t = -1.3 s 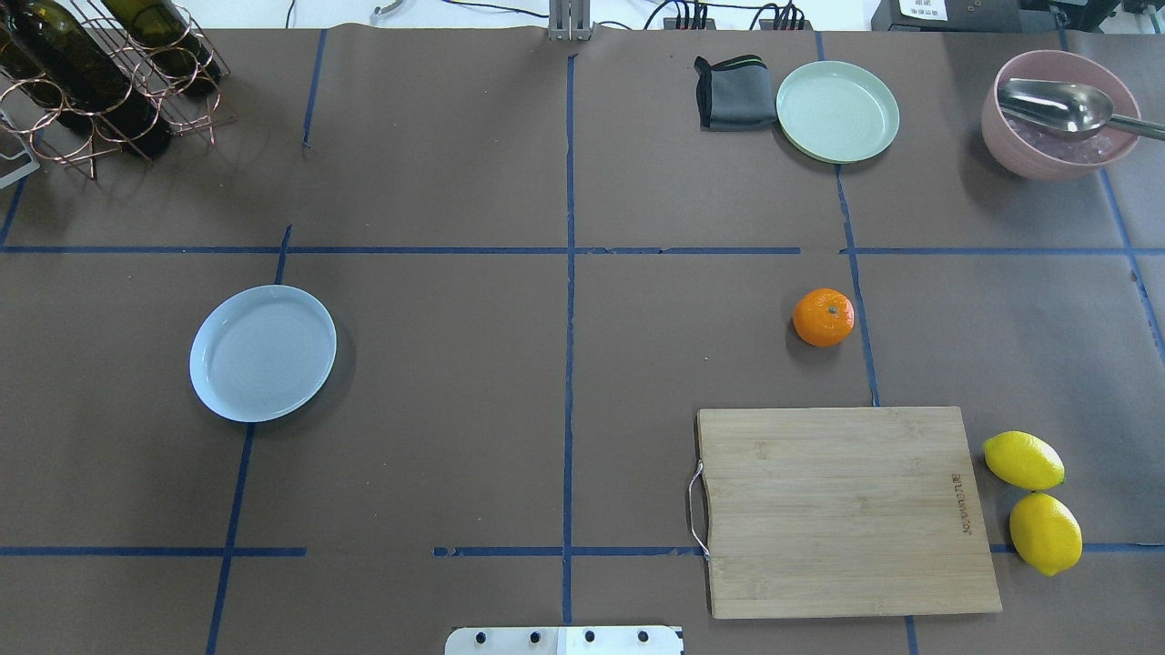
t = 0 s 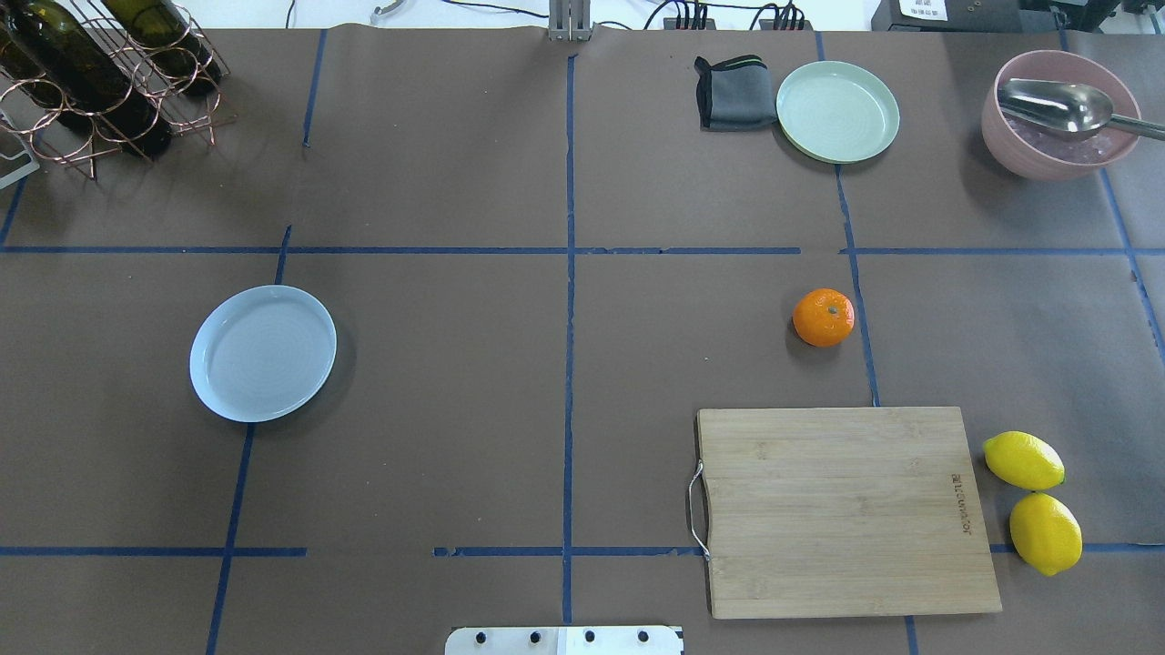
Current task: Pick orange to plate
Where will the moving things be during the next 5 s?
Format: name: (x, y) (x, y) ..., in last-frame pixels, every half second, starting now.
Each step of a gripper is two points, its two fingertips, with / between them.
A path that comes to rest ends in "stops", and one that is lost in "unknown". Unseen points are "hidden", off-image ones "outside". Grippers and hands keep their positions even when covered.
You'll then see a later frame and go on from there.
light blue plate: (262, 353) (262, 353) (262, 353) (262, 353) (262, 353) (269, 352) (311, 333) (447, 306) (541, 320) (563, 337) (572, 344)
robot's left gripper: outside outside/(8, 261) (89, 299)/(145, 311) (150, 314)/(206, 325) (183, 327)/(232, 337) (200, 336)/(222, 340) (241, 324)/(242, 324) (384, 288)/(386, 287) (478, 321)/(480, 321) (497, 337)/(498, 336) (504, 336)/(511, 336)
robot's right gripper: outside outside (1163, 252)/outside (1161, 254)/outside (1160, 255)/outside (1161, 255)/outside (1160, 255)/outside (1158, 254)/outside (1157, 253)/outside (1155, 251)/outside (1129, 249)/outside

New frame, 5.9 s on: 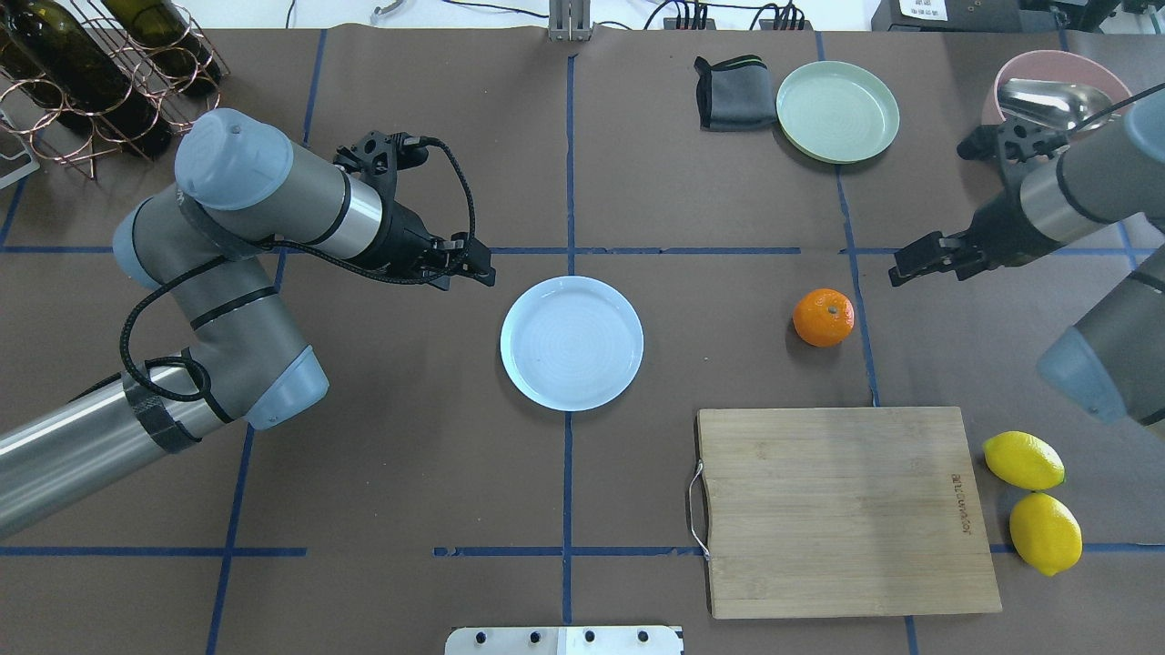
orange: (823, 317) (823, 317) (823, 317) (823, 317) (823, 317) (823, 317) (804, 311) (706, 304) (595, 322) (573, 332) (573, 333)
robot's left gripper: (450, 283)/(492, 279) (445, 283)/(487, 279) (443, 283)/(485, 279) (438, 284)/(486, 279) (435, 283)/(487, 278) (433, 283)/(486, 278) (432, 274)/(485, 269) (330, 236)/(382, 225) (247, 237)/(296, 224) stops
robot's right gripper: (898, 278)/(959, 272) (825, 313)/(889, 308) (801, 319)/(866, 314) (802, 323)/(866, 317) (793, 322)/(857, 316) (789, 321)/(853, 315) (787, 317)/(837, 313) (678, 299)/(730, 302) (562, 320)/(615, 327) (546, 330)/(598, 336) (544, 331)/(603, 337)

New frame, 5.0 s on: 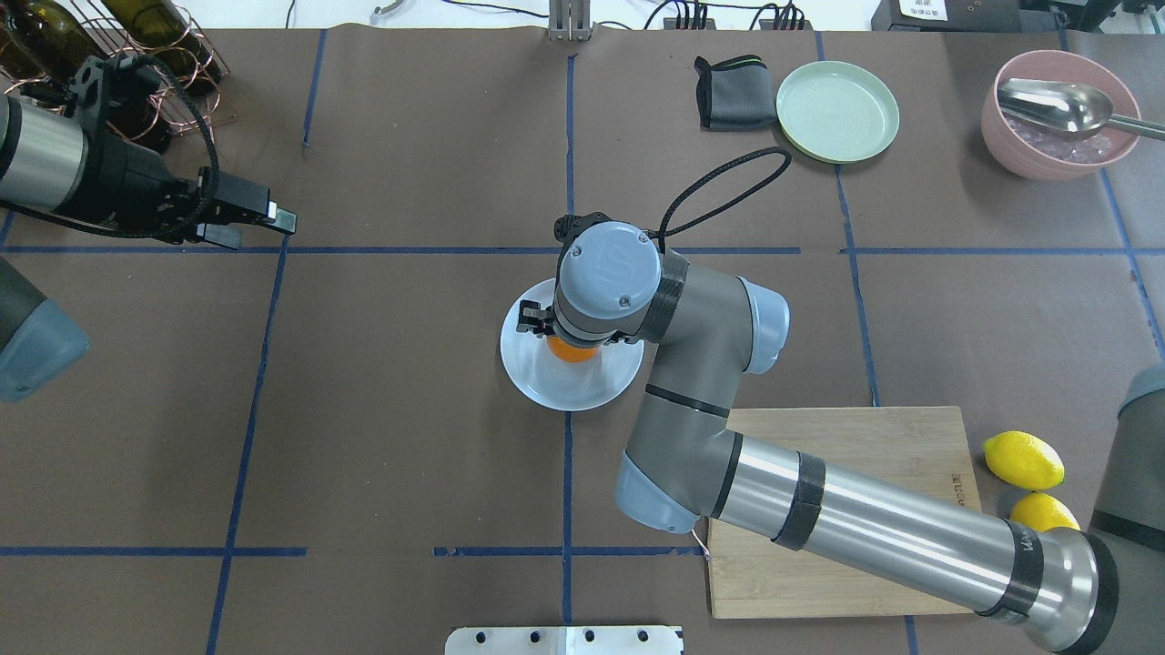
robot's left gripper: (244, 240)/(294, 226) (240, 240)/(290, 226) (184, 234)/(235, 230) outside/(52, 228) outside outside outside outside outside outside outside
robot's right gripper: (543, 331)/(604, 337) (555, 313)/(621, 322) (721, 215)/(789, 230) (969, 157)/(1036, 159) (1143, 133)/outside outside outside outside outside outside outside

